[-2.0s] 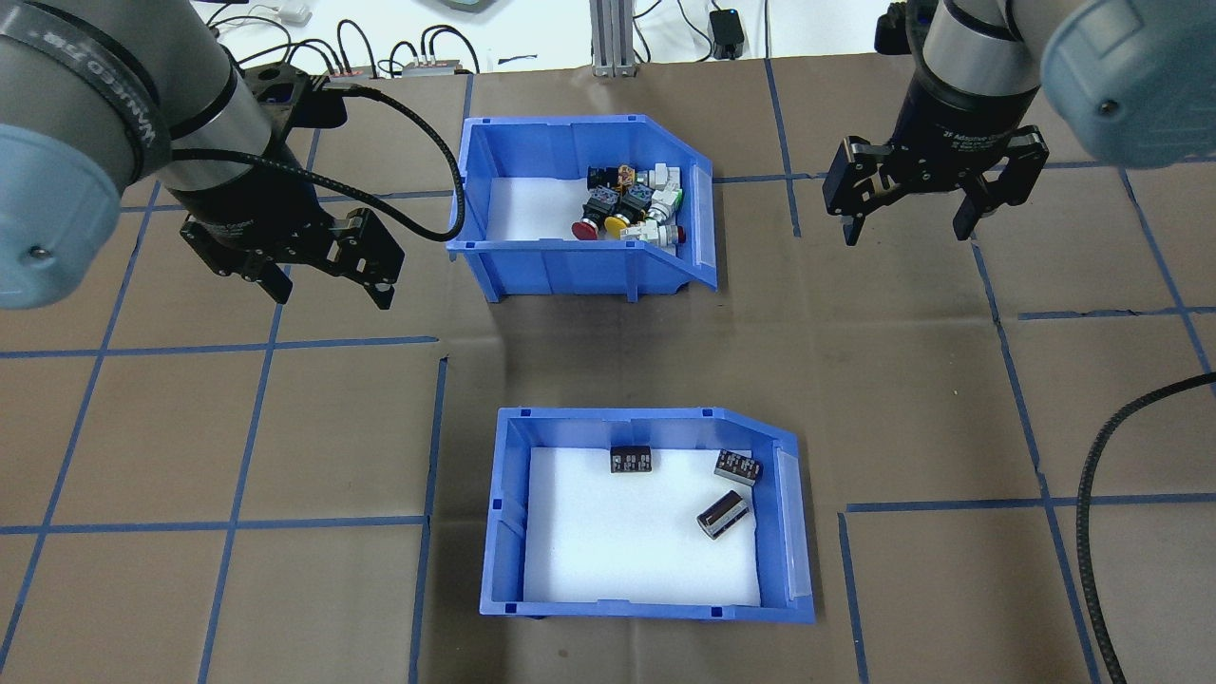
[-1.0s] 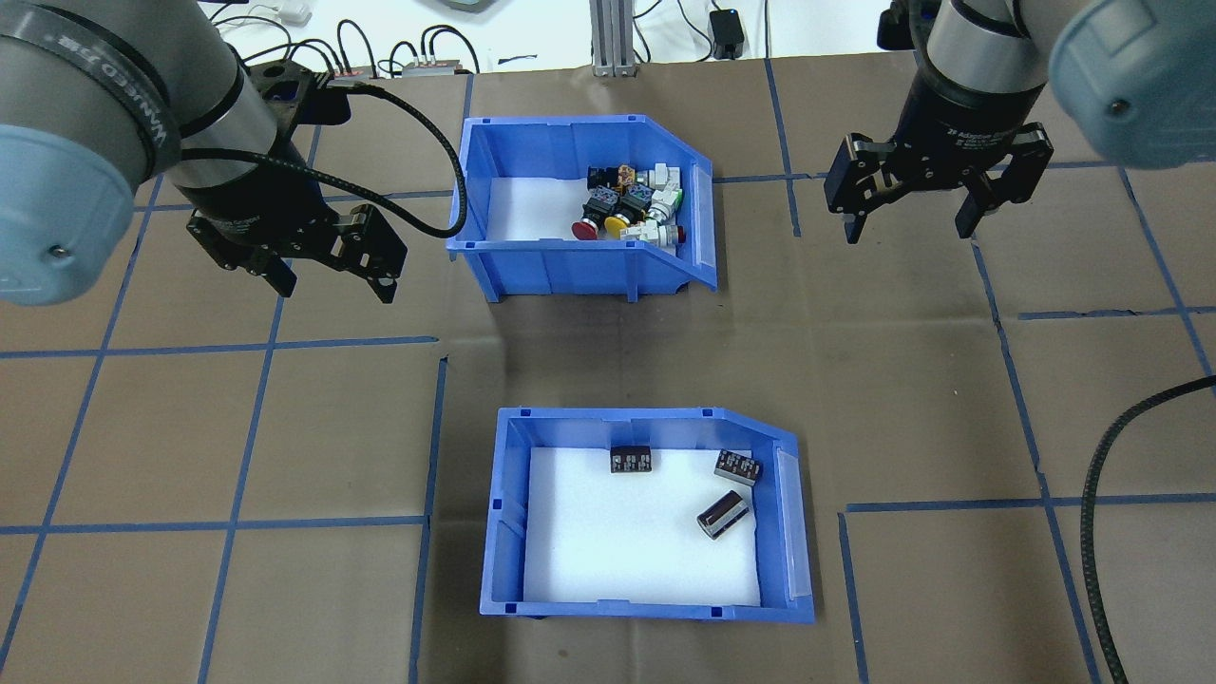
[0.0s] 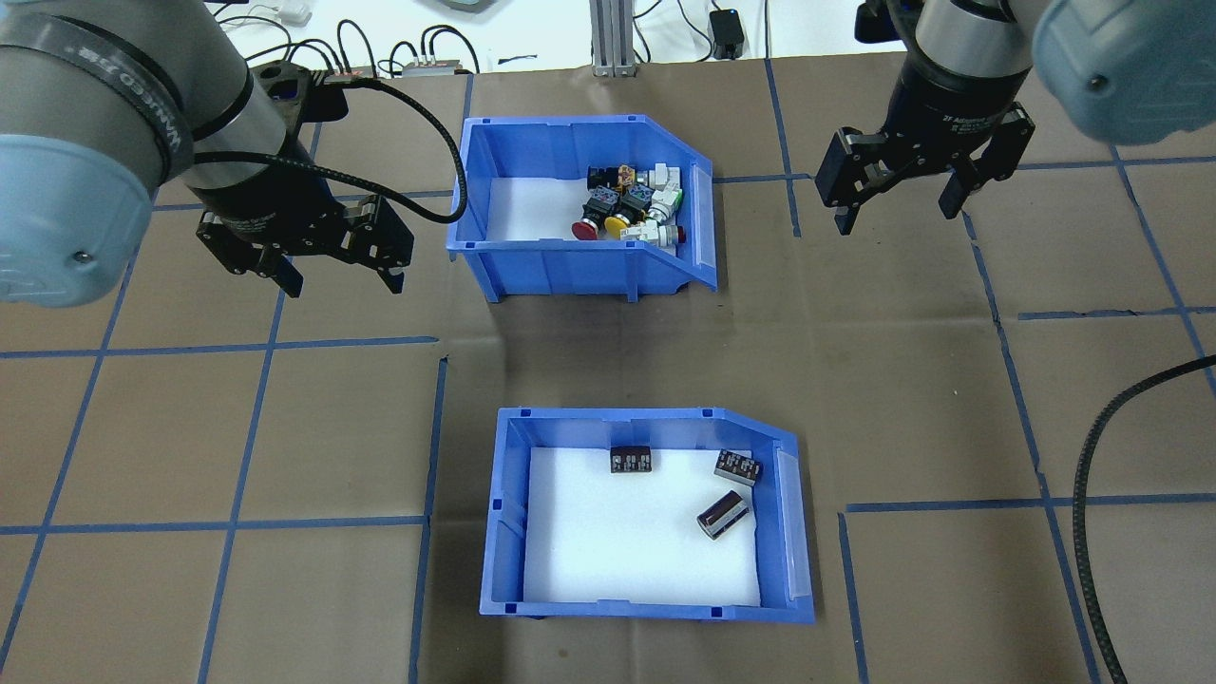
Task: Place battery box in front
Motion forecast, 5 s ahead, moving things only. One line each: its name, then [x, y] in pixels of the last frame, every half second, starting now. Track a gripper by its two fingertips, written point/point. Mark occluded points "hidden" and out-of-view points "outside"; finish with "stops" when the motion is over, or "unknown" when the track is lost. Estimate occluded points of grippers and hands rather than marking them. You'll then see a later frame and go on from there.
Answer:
blue bin with push buttons: [585, 207] [585, 207] [585, 207] [585, 207] [585, 207] [585, 207] [585, 207] [585, 207] [585, 207] [587, 191] [629, 136]
robot's left gripper: [300, 288]/[394, 285] [310, 297]/[404, 284] [334, 317]/[424, 280] [350, 412]/[426, 342] [405, 556]/[448, 463] [455, 651]/[475, 544] [502, 676]/[513, 568] [562, 682]/[567, 578] outside/[595, 594] [597, 647]/[599, 589] [625, 624]/[625, 624]
robot's right gripper: [844, 225]/[942, 210] [810, 179]/[888, 140] [713, 153]/[760, 94] [637, 185]/[661, 119] [564, 231]/[577, 165] [537, 265]/[547, 200] [529, 289]/[539, 227] [531, 289]/[539, 235] [547, 261]/[548, 256] [559, 240]/[559, 240] [601, 178]/[601, 178]

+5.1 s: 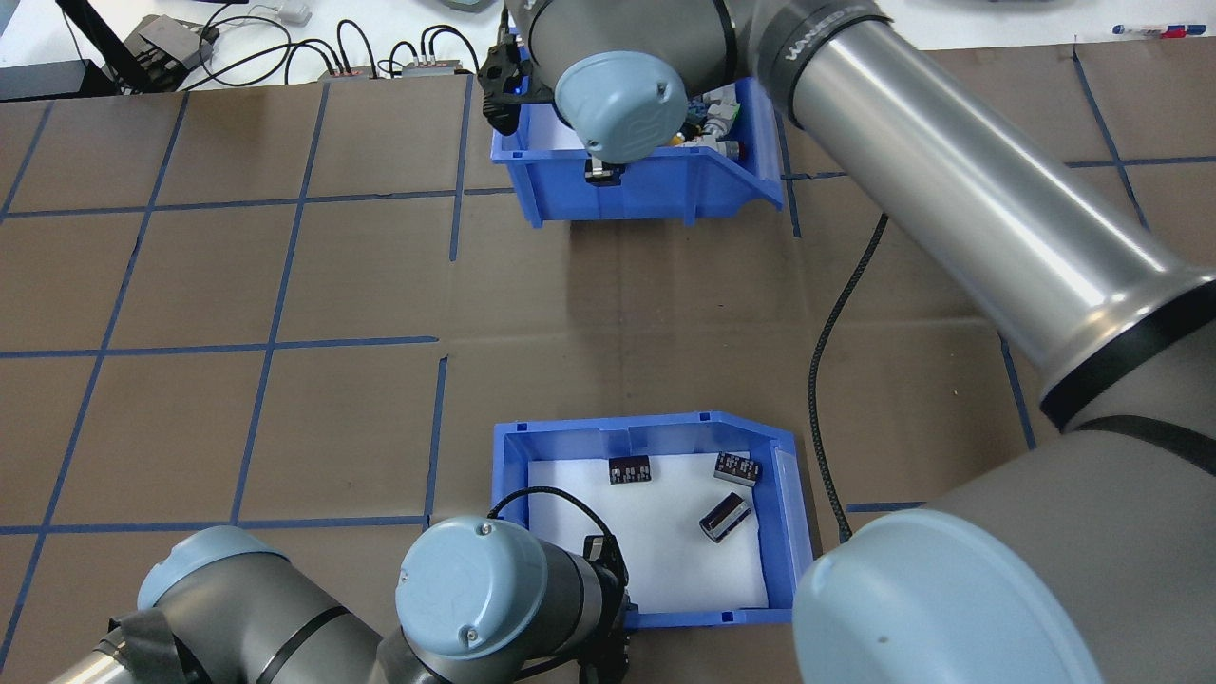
blue bin with black batteries: [648, 521] [646, 489] [556, 406] [475, 324] [488, 215] [569, 185] [600, 174] [633, 169] [642, 185] [636, 201] [635, 205]
blue bin with push buttons: [636, 127] [756, 82] [890, 89] [976, 146] [1009, 224] [1007, 251] [1007, 261] [1005, 263] [1003, 268] [1003, 272] [993, 297]
robot's left gripper: [628, 623]/[628, 623] [624, 588]/[624, 588] [513, 493]/[513, 493] [415, 404]/[415, 404] [449, 279]/[449, 279] [548, 232]/[548, 232] [599, 224]/[599, 224] [610, 224]/[610, 222] [620, 245]/[621, 230] [609, 264]/[610, 211] [587, 240]/[585, 187]
robot's right gripper: [613, 169]/[613, 169] [741, 112]/[741, 112] [896, 126]/[896, 126] [995, 185]/[995, 185] [1040, 280]/[1040, 280] [1039, 322]/[1039, 322] [1038, 324]/[1038, 324] [1037, 327]/[1037, 327] [1037, 329]/[1037, 329] [1036, 332]/[1036, 332] [1030, 355]/[1030, 355]

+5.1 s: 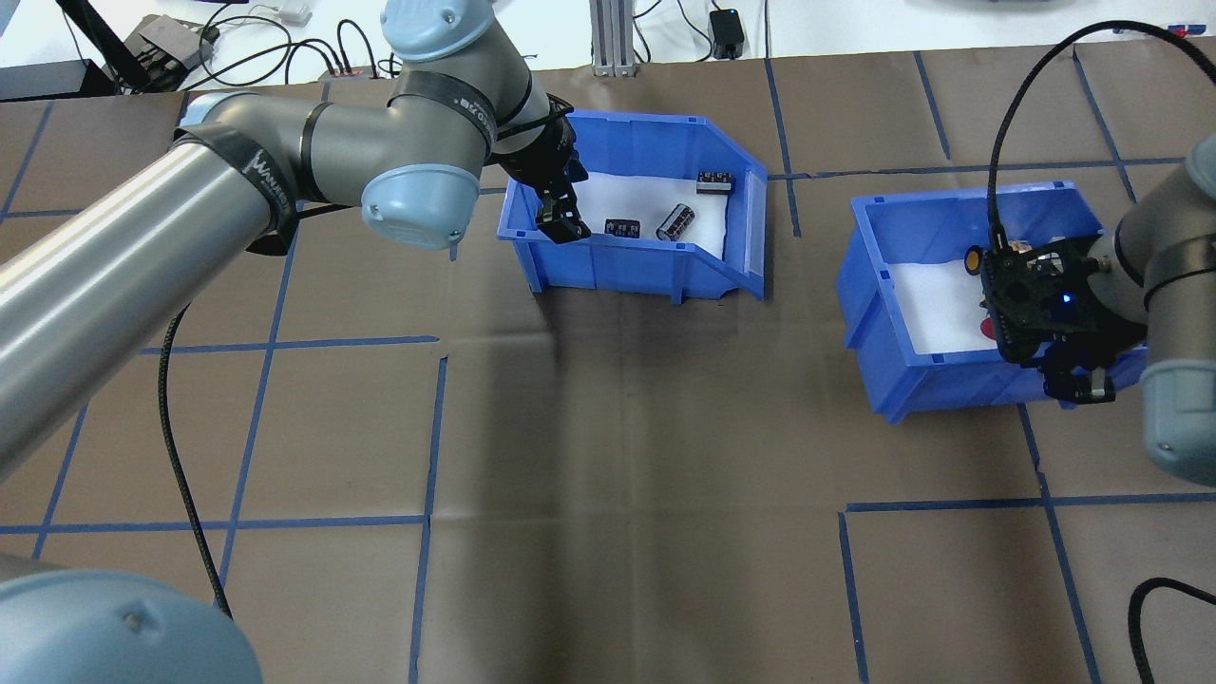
blue bin with push buttons: [992, 300] [974, 341] [913, 381] [845, 405] [791, 419] [753, 422] [701, 422] [690, 433] stops
robot's left gripper: [583, 236]/[581, 182] [498, 247]/[527, 176] [366, 269]/[445, 219] [300, 320]/[398, 310] [292, 322]/[389, 330] [286, 333]/[386, 337] [256, 335]/[360, 341] [275, 344]/[376, 346] [248, 342]/[353, 345] stops
robot's right gripper: [1029, 361]/[1029, 361] [1004, 423]/[1004, 423] [937, 457]/[937, 457] [855, 488]/[855, 488] [784, 506]/[784, 506] [714, 502]/[714, 502] [678, 515]/[677, 499] [676, 554]/[675, 465] [711, 512]/[707, 420] [785, 416]/[815, 325] [835, 275]/[921, 227]

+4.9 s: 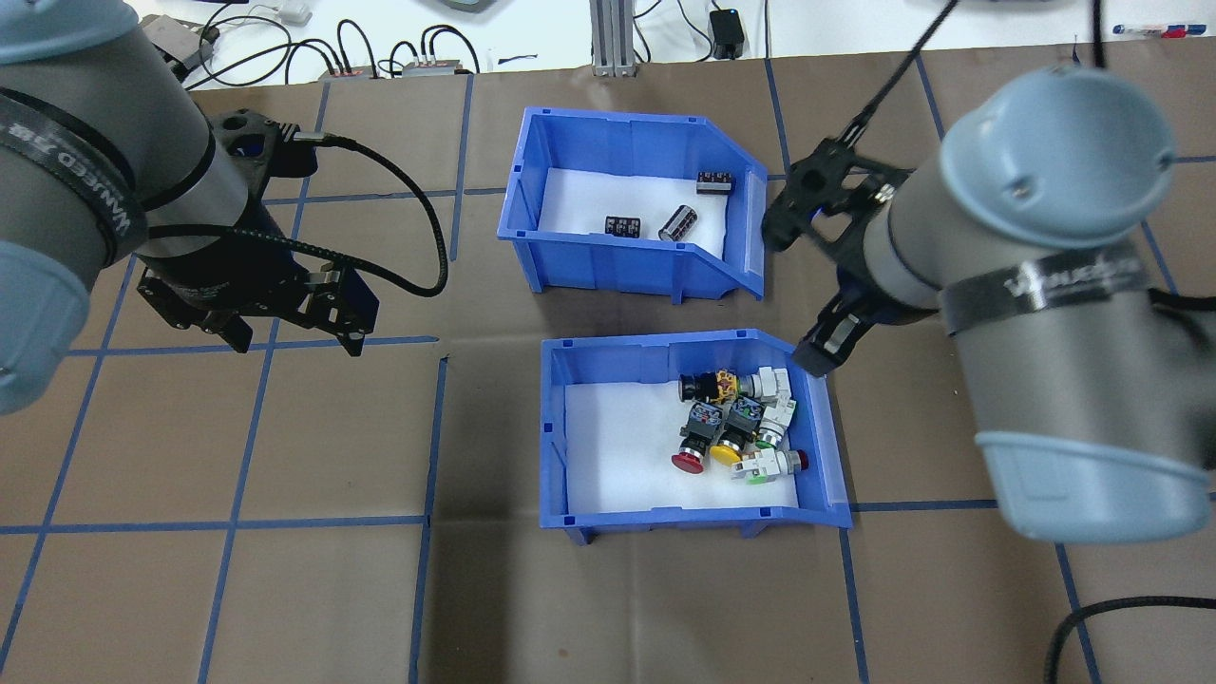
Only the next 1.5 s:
robot's right gripper: [830, 292]/[910, 237] [843, 228]/[943, 218] [854, 231]/[959, 235] [856, 224]/[962, 231]

